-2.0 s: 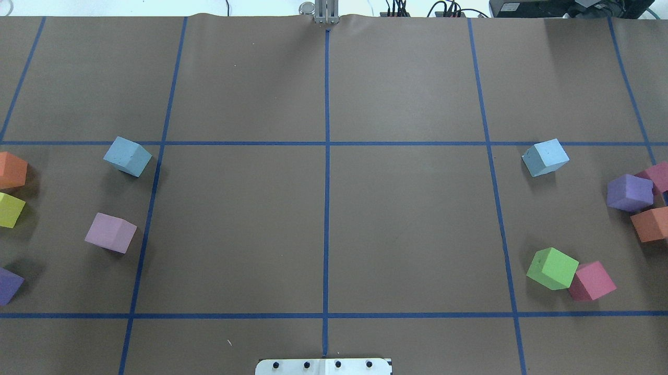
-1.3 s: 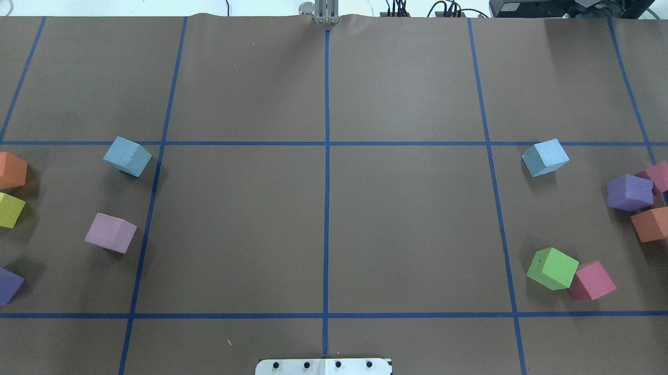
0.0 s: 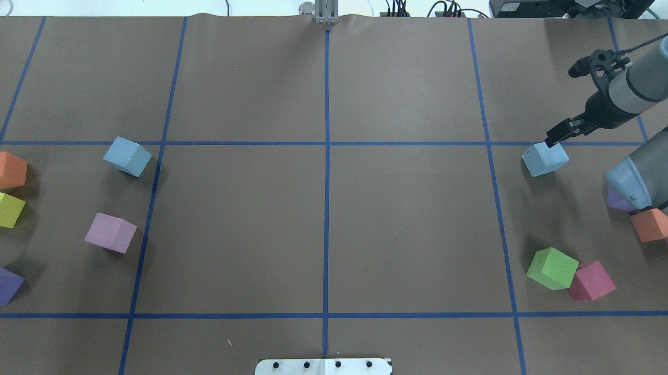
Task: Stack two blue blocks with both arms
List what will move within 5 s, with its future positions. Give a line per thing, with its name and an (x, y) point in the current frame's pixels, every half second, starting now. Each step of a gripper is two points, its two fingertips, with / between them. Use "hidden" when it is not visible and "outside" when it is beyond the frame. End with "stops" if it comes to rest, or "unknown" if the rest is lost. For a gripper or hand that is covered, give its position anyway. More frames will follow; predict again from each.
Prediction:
light blue block: (545, 157) (545, 157) (545, 157) (540, 154) (501, 138) (438, 139) (381, 167) (324, 195) (325, 199) stops
robot's right gripper: (549, 143)/(582, 132) (535, 149)/(568, 140) (529, 162)/(561, 151) (528, 165)/(550, 157) (496, 138)/(518, 131) (401, 137)/(427, 136) (325, 178)/(351, 181) (314, 198)/(339, 199) (314, 202)/(339, 202) (308, 204)/(338, 203) (308, 175)/(349, 177)

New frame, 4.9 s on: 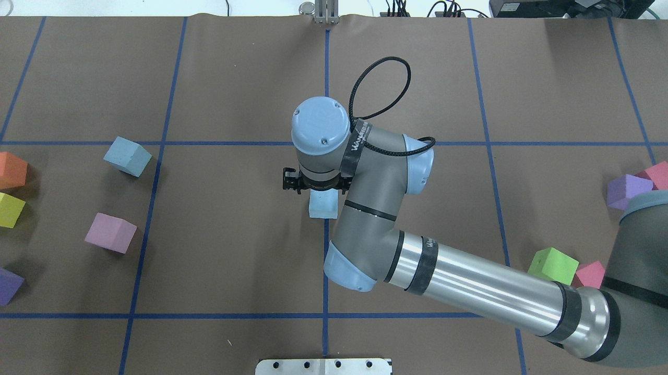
light blue block: (127, 156) (127, 156) (127, 156) (127, 156) (127, 156) (127, 156) (127, 156) (127, 156) (128, 156) (134, 153) (165, 151)
robot's left gripper: outside outside outside outside (16, 89)/(45, 104) (84, 130)/(116, 143) (96, 137)/(128, 149) (107, 141)/(140, 152) (113, 149)/(146, 161) (125, 152)/(146, 161) (154, 138)/(176, 144)
robot's right gripper: (302, 190)/(342, 190) (345, 129)/(389, 132) (459, 83)/(503, 82) (595, 87)/(636, 78) outside outside outside stops

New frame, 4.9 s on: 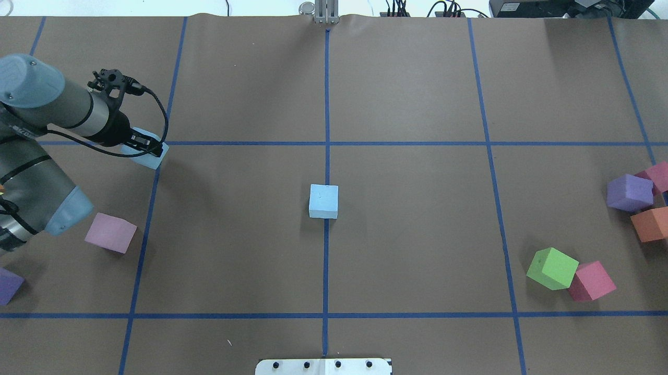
light blue block: (145, 148) (211, 159) (276, 170) (322, 178) (322, 182) stops
robot's left gripper: (141, 145)/(161, 152) (206, 142)/(231, 144) (278, 175)/(304, 175) (316, 189)/(341, 189) (313, 191)/(338, 193) (312, 191)/(337, 192) (313, 189)/(337, 191) (314, 187)/(338, 188) (311, 184)/(335, 186) (301, 184)/(340, 187) (295, 165)/(339, 167)

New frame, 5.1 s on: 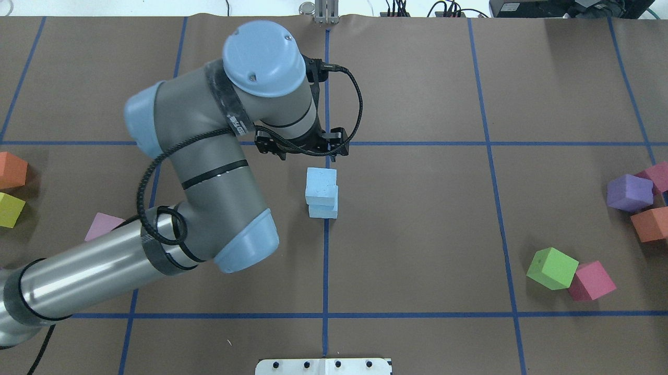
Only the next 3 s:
robot's left gripper: (285, 155)/(330, 157) (161, 103)/(206, 115) outside/(30, 98) outside outside outside outside

